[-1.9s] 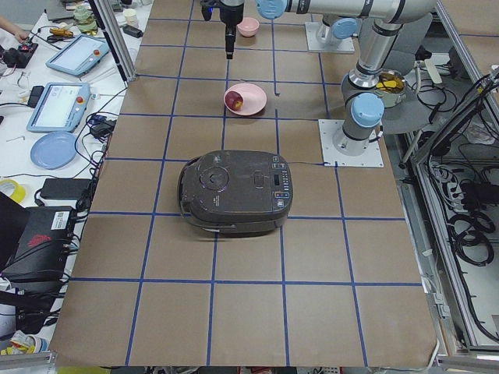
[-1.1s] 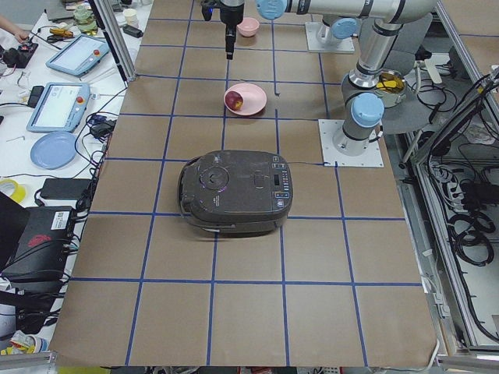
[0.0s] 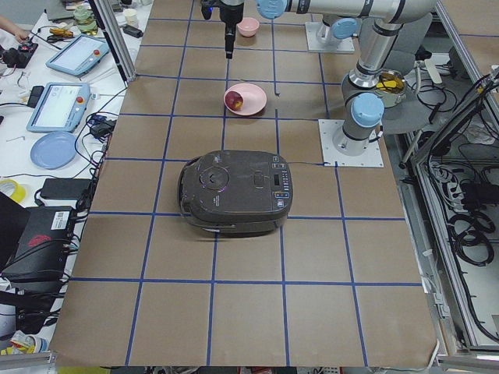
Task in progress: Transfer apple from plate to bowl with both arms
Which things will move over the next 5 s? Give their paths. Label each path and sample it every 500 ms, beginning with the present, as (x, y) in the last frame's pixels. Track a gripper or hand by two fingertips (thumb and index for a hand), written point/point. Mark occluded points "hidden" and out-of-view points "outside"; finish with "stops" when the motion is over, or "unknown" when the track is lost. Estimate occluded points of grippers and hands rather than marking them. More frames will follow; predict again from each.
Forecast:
small pink bowl: (248, 26) (248, 26) (248, 26) (248, 26) (248, 26) (248, 26) (248, 26) (248, 26) (247, 33) (247, 42) (246, 51)
robot's left gripper: (229, 60)/(230, 45) (228, 60)/(229, 45) (228, 61)/(229, 45) (229, 61)/(230, 46) (230, 61)/(231, 46) (230, 60)/(231, 45) (231, 61)/(233, 46) (231, 66)/(231, 52) (230, 85)/(227, 70) (238, 100)/(231, 87) (237, 105)/(228, 93)
robot's right gripper: outside outside outside outside outside (246, 15)/(245, 7) (250, 26)/(249, 21) (249, 24)/(249, 23) (241, 25)/(241, 25) (242, 44)/(242, 43) (246, 54)/(246, 52)

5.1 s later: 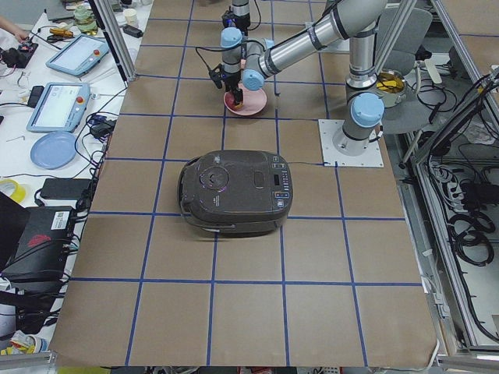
red apple: (234, 100) (233, 96) (234, 88) (237, 71) (240, 54) (242, 48) (243, 51) (244, 53) stops
human hand: (21, 42)/(29, 39) (21, 42)/(29, 39) (21, 42)/(29, 39) (21, 42)/(29, 39) (21, 42)/(29, 39) (21, 42)/(29, 39) (21, 42)/(29, 39) (21, 42)/(29, 39) (21, 42)/(29, 39) (25, 30)/(34, 29) (30, 16)/(39, 18)
robot's left gripper: (237, 106)/(229, 94) (238, 107)/(231, 98) (236, 92)/(233, 82) (238, 64)/(238, 55) (242, 56)/(240, 46) (244, 57)/(242, 47) (242, 58)/(241, 48) (243, 61)/(241, 50) (242, 60)/(241, 48) (236, 59)/(237, 45) (237, 62)/(237, 46)
robot's right gripper: (246, 55)/(246, 51) (233, 34)/(234, 24) outside outside outside stops

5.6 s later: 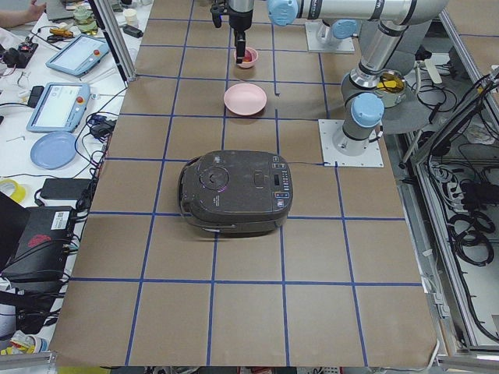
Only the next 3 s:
orange-handled tool: (62, 33) (61, 29) (60, 26) (56, 22) (48, 16) (40, 11) hidden
human hand: (35, 2)/(45, 5) (45, 12)/(54, 13) (56, 23)/(63, 20) (56, 24)/(63, 21) (48, 17)/(53, 14) (39, 9)/(44, 7) (40, 10)/(45, 7)

